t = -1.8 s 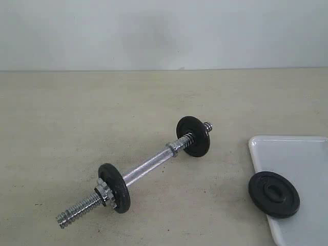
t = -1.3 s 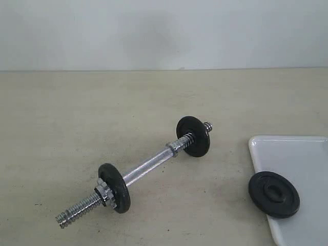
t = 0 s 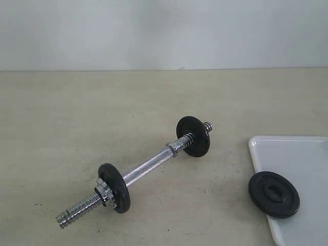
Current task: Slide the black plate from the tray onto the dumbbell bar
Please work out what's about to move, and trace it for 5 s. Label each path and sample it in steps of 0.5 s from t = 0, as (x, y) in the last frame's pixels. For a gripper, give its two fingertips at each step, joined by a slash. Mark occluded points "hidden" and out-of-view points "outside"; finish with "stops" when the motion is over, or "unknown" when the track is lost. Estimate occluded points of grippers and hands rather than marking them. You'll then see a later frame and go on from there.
robot's right gripper: outside outside outside outside outside (246, 160)/(246, 160) (244, 155)/(244, 155) (270, 139)/(270, 139) (278, 135)/(278, 135) (278, 135)/(278, 135) (285, 135)/(285, 135)

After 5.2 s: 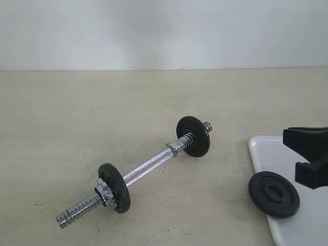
robot's left gripper: outside outside (35, 153)/(36, 153) (48, 156)/(50, 157) (34, 98)/(35, 98) outside outside outside outside outside (8, 172)/(10, 172)
robot's right gripper: (285, 135)/(285, 135) (285, 135)/(285, 135) (281, 136)/(282, 136) (270, 141)/(270, 141) (265, 143)/(265, 143) (259, 146)/(259, 146) stops

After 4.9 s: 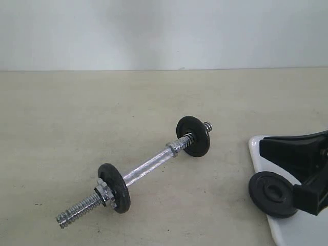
robot's left gripper: outside (57, 138)/(59, 139) (132, 139)/(133, 141) (139, 142)/(140, 143) (144, 148)/(146, 149) (144, 145)/(152, 155) (144, 158)/(161, 175) (146, 162)/(163, 179) (147, 162)/(164, 179) (153, 160)/(168, 175) (157, 157)/(173, 171)
robot's right gripper: (259, 146)/(259, 146) (254, 144)/(254, 144) (248, 152)/(248, 152) (251, 164)/(251, 164) (251, 168)/(251, 167) (250, 168)/(250, 168) (250, 168)/(250, 168) (252, 166)/(252, 166) stops

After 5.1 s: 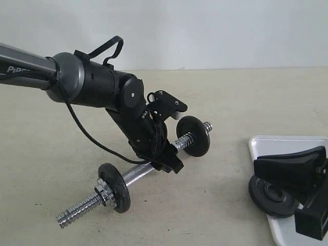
chrome dumbbell with black plates: (144, 168) (141, 165) (139, 162) (140, 163) (140, 163) (140, 163) (140, 163) (140, 163) (140, 163) (136, 160) (137, 161)
robot's left gripper: (157, 157)/(173, 171) (158, 158)/(173, 170) (159, 155)/(173, 168) (154, 156)/(168, 170) (156, 151)/(170, 164) (156, 151)/(170, 165) (156, 151)/(171, 164) (157, 151)/(171, 163) (153, 155)/(168, 168) (157, 157)/(165, 165) (157, 157)/(165, 164)

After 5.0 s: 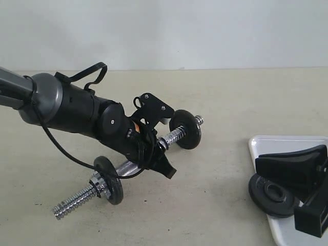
chrome dumbbell with black plates: (137, 161) (137, 158) (136, 153) (137, 146) (137, 143) (133, 149) (130, 155) (127, 158) (127, 157) (127, 149) (127, 149)
robot's left gripper: (157, 157)/(165, 164) (155, 156)/(163, 163) (155, 148)/(163, 155) (155, 143)/(164, 150) (157, 124)/(165, 131) (155, 130)/(163, 137) (149, 146)/(155, 156) (148, 148)/(154, 158) (148, 147)/(154, 157) (146, 138)/(153, 148) (146, 138)/(153, 148)
robot's right gripper: (254, 164)/(254, 164) (256, 162)/(256, 162) (256, 162)/(256, 162) (256, 162)/(256, 162) (257, 162)/(257, 162) (260, 159)/(260, 159) (269, 153)/(269, 153) (260, 145)/(260, 145) (221, 139)/(221, 139) (282, 106)/(282, 106) outside

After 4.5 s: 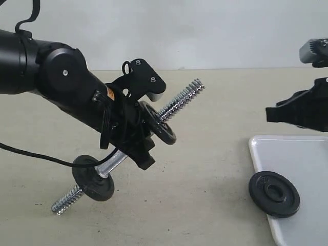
robot's right gripper: (282, 106)/(282, 106) outside outside (323, 183)/(323, 183) (289, 195)/(289, 195) (266, 189)/(266, 189) (277, 172)/(277, 172) (280, 175)/(280, 175) (266, 180)/(294, 176) (258, 174)/(298, 168) (258, 174)/(302, 171)

